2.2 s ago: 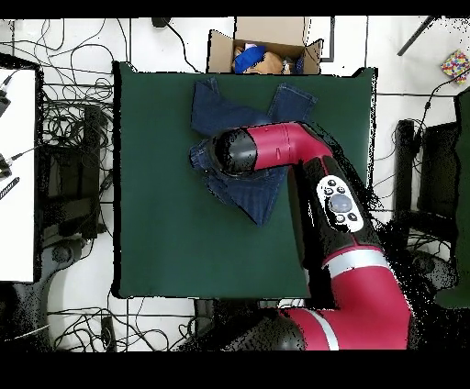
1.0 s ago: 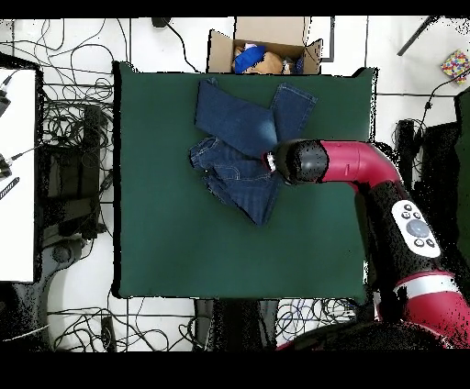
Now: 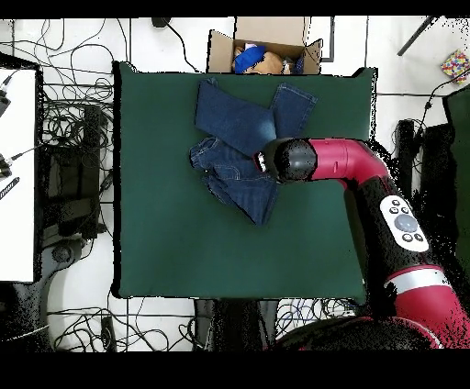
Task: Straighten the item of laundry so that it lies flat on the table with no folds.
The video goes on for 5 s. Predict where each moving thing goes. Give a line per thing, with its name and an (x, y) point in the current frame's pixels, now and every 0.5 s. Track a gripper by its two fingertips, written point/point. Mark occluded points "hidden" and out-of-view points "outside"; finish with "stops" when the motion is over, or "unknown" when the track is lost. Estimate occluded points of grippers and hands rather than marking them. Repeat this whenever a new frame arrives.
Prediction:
gripper: (262, 156)/(273, 150) (262, 160)/(274, 153) (261, 175)/(273, 168) (260, 180)/(272, 172) (259, 180)/(271, 173) (256, 182)/(268, 175) (250, 184)/(261, 177) stops

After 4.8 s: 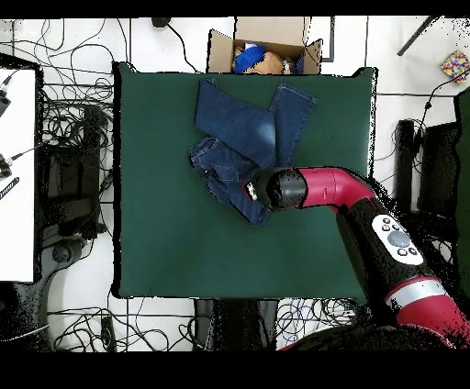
blue jeans: (250, 146) (250, 146) (250, 146) (250, 146) (250, 146) (260, 145) (275, 147) (285, 148) (295, 150) (314, 161) (313, 167)
gripper: (249, 185)/(260, 179) (249, 185)/(260, 179) (251, 184)/(258, 180) (256, 181)/(256, 181) (260, 178)/(260, 178) (276, 175)/(276, 175) (288, 177)/(288, 177) (300, 175)/(300, 175) (314, 172)/(314, 172) (328, 173)/(328, 173) (333, 165)/(333, 165)

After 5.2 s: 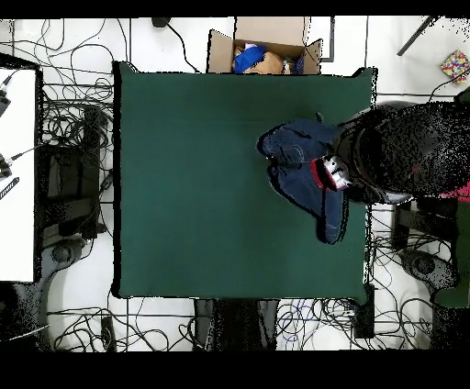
blue jeans: (312, 168) (302, 169) (295, 167) (274, 157) (250, 129) (231, 97) (215, 80) (217, 85) (268, 92) (317, 126) (310, 140)
gripper: (331, 164)/(331, 164) (320, 157)/(320, 157) (313, 157)/(313, 157) (288, 141)/(288, 141) (257, 94)/(257, 94) (224, 49)/(224, 49) (213, 39)/(213, 39) (217, 57)/(217, 57) (299, 88)/(299, 88) (338, 139)/(338, 139) (307, 146)/(307, 146)

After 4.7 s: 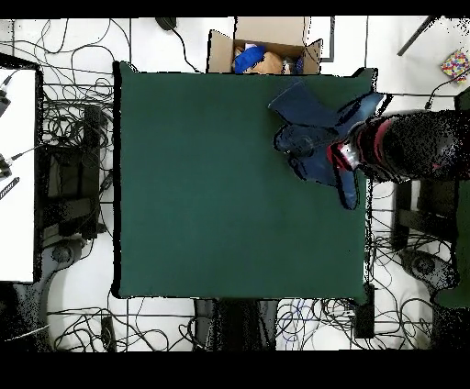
blue jeans: (327, 139) (303, 140) (285, 141) (284, 150) (288, 156) (286, 158) (284, 159) stops
gripper: (334, 142)/(334, 142) (302, 146)/(302, 146) (281, 146)/(281, 146) (286, 171)/(286, 171) (284, 183)/(286, 181) (279, 193)/(290, 181) (263, 177)/(273, 165) (234, 142)/(245, 129) (217, 116)/(228, 103) (229, 112)/(240, 100) (245, 115)/(256, 105)

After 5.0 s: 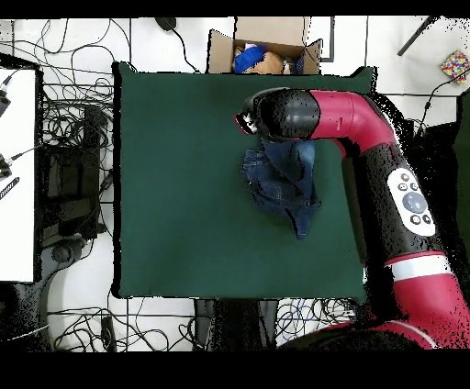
gripper: (245, 115)/(256, 105) (249, 114)/(261, 105) (253, 112)/(264, 103) (253, 116)/(264, 108) (248, 116)/(259, 108) (243, 117)/(254, 109) (251, 125)/(261, 117) (264, 127)/(275, 119) (268, 122)/(278, 114) (270, 122)/(281, 114) (271, 120)/(281, 113)

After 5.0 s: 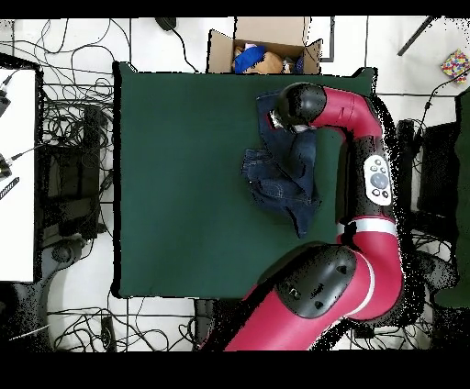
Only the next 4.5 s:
gripper: (271, 119)/(282, 112) (271, 118)/(282, 111) (280, 111)/(280, 111) (280, 111)/(280, 111) (281, 116)/(281, 116) (301, 94)/(301, 94) (310, 85)/(310, 85) (296, 85)/(296, 85) (259, 89)/(259, 89) (252, 91)/(252, 91)

